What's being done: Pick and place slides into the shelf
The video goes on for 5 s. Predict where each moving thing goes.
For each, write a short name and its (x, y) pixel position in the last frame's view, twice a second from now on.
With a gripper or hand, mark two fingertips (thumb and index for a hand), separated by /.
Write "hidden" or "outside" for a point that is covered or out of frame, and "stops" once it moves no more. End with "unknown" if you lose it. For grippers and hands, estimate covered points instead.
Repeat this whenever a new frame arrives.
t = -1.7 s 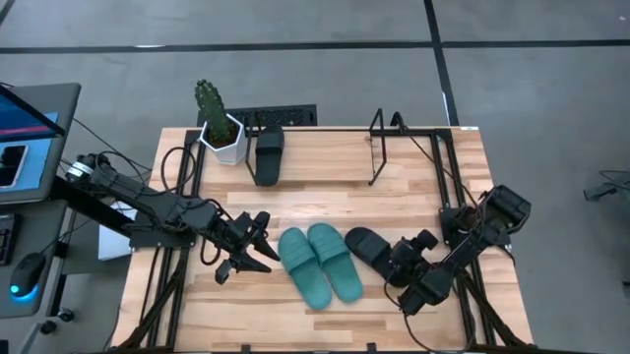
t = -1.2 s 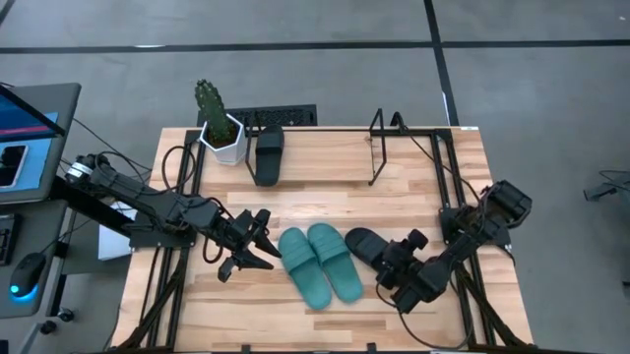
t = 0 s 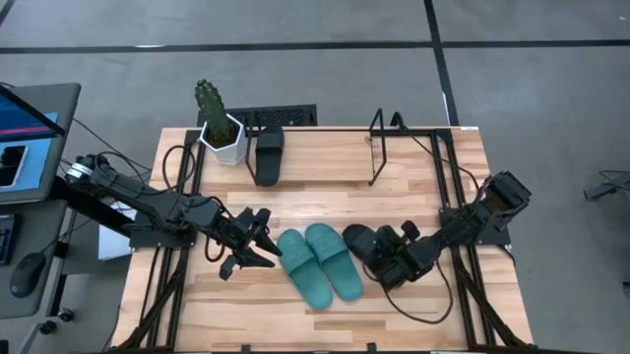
black slide sandal: (376, 256) (380, 240) (380, 216) (366, 166) (357, 137) (343, 127) (335, 118) (320, 123) (302, 127) (295, 127) (294, 130)
robot's left gripper: (283, 255)/(277, 265) (283, 256)/(276, 266) (284, 251)/(278, 261) (287, 235)/(281, 248) (286, 173)/(289, 177) (297, 182)/(298, 187) (288, 182)/(292, 193) (296, 185)/(298, 192) (311, 184)/(312, 191) (314, 181)/(314, 187) (310, 180)/(307, 185)
robot's right gripper: (378, 241)/(378, 241) (386, 239)/(386, 239) (388, 202)/(388, 202) (379, 145)/(379, 145) (376, 117)/(376, 117) (355, 108)/(355, 108) (352, 96)/(352, 96) (336, 102)/(336, 102) (317, 109)/(317, 109) (310, 105)/(310, 105) (307, 110)/(307, 110)

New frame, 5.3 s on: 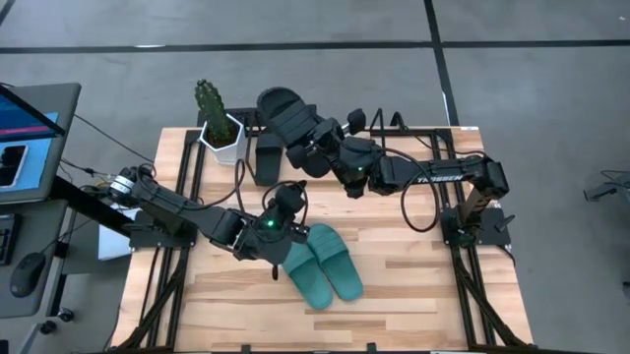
black slide sandal: (293, 132) (296, 138) (302, 133) (307, 130) (307, 133) (307, 137) (307, 138) (305, 140) (303, 141) stops
robot's left gripper: (307, 181)/(304, 185) (302, 184)/(299, 189) (288, 174)/(289, 181) (268, 104)/(279, 115) (253, 85)/(263, 95) (270, 113)/(272, 117) (282, 122)/(284, 126) (280, 119)/(282, 123) (257, 108)/(262, 115) (276, 122)/(282, 132) (281, 131)/(282, 133)
robot's right gripper: (309, 110)/(309, 110) (309, 116)/(309, 116) (315, 119)/(315, 119) (325, 111)/(326, 110) (325, 113)/(326, 112) (322, 116)/(323, 116) (317, 121)/(318, 121) (317, 122)/(318, 121) (317, 122)/(318, 122) (316, 127)/(317, 127) (316, 128)/(316, 127)

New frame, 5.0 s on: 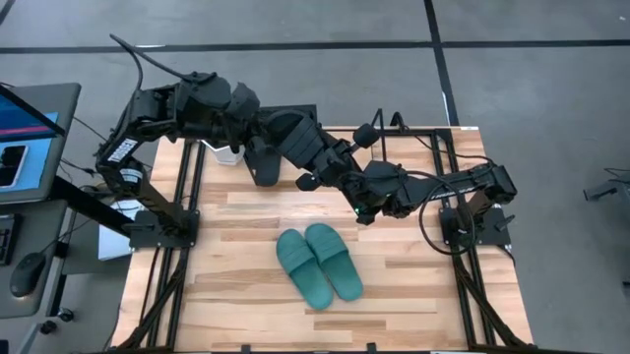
black slide sandal: (303, 146) (292, 128) (264, 125) (277, 148) (284, 161) (293, 166) (293, 160) stops
robot's left gripper: (281, 131)/(282, 133) (269, 117)/(271, 119) (231, 115)/(232, 117) (267, 138)/(267, 140) (276, 146)/(275, 148) (284, 144)/(284, 145) (286, 139)/(286, 141) (287, 134)/(287, 136) stops
robot's right gripper: (316, 128)/(316, 127) (321, 128)/(326, 123) (335, 126)/(340, 121) (354, 97)/(359, 94) (368, 88)/(373, 85) (374, 87)/(378, 84) (397, 82)/(402, 78) stops

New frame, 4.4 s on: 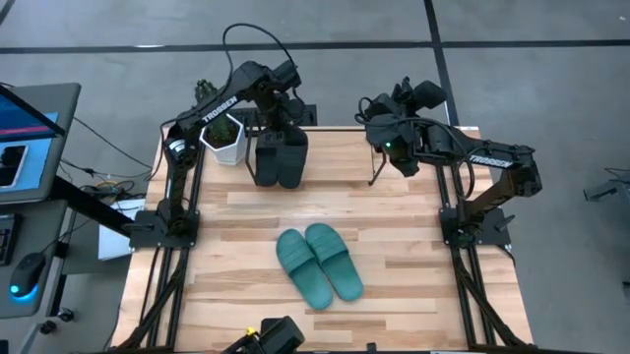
human hand: outside outside outside (232, 345)/(248, 340) (237, 340)/(251, 336) (242, 335)/(255, 331) (241, 329)/(259, 320) (239, 338)/(254, 320) outside outside outside
robot's left gripper: (287, 136)/(287, 138) (287, 132)/(286, 135) (288, 128)/(288, 131) (287, 126)/(287, 131) (285, 134)/(285, 138) (289, 132)/(289, 136) (288, 121)/(288, 134) (286, 118)/(286, 132) (288, 83)/(292, 99) (240, 55)/(247, 74) (202, 89)/(210, 106)
robot's right gripper: (399, 84)/(404, 81) (398, 84)/(404, 81) (398, 84)/(404, 81) (398, 84)/(404, 81) (396, 85)/(402, 81) (395, 85)/(401, 81) (395, 85)/(401, 81) (395, 85)/(401, 81) (391, 88)/(397, 84) (365, 115)/(368, 112) (323, 151)/(323, 151)

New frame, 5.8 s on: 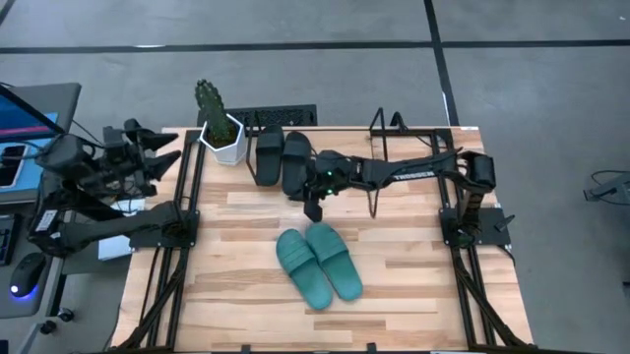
robot's left gripper: (181, 134)/(185, 149) (188, 143)/(192, 158) (189, 146)/(192, 162) (190, 147)/(192, 163) (190, 147)/(192, 163) (190, 147)/(192, 163) (189, 147)/(192, 163) (191, 152)/(193, 167) (194, 166)/(194, 180) (185, 170)/(184, 182) (214, 190)/(208, 195)
robot's right gripper: (287, 198)/(287, 198) (292, 205)/(292, 205) (285, 210)/(285, 210) (293, 203)/(293, 203) (294, 197)/(294, 197) (295, 192)/(295, 192) (294, 190)/(294, 190) (288, 188)/(288, 188) (326, 177)/(326, 177) (332, 218)/(332, 218) (356, 224)/(356, 224)

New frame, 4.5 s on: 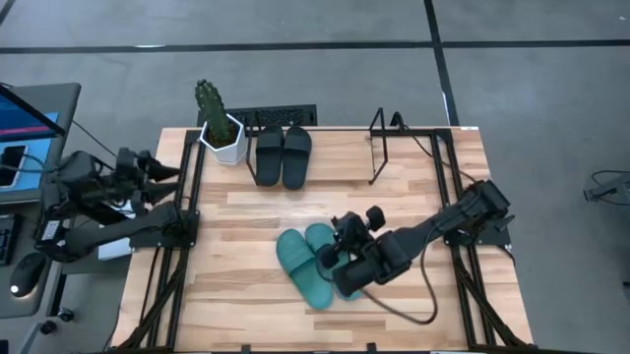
robot's left gripper: (185, 170)/(184, 182) (214, 190)/(208, 195) (234, 175)/(233, 182) (265, 219)/(264, 225) (277, 250)/(277, 254) (288, 259)/(288, 262) (289, 249)/(289, 251) (291, 258)/(291, 258) (304, 282)/(304, 282) (315, 289)/(315, 289) (319, 305)/(319, 305)
robot's right gripper: (332, 218)/(332, 218) (356, 224)/(356, 224) (362, 237)/(362, 237) (364, 242)/(364, 242) (369, 253)/(369, 253) (375, 268)/(375, 268) (382, 276)/(382, 276) (387, 282)/(387, 282) (392, 288)/(392, 288) (401, 297)/(401, 297) (407, 305)/(407, 305)

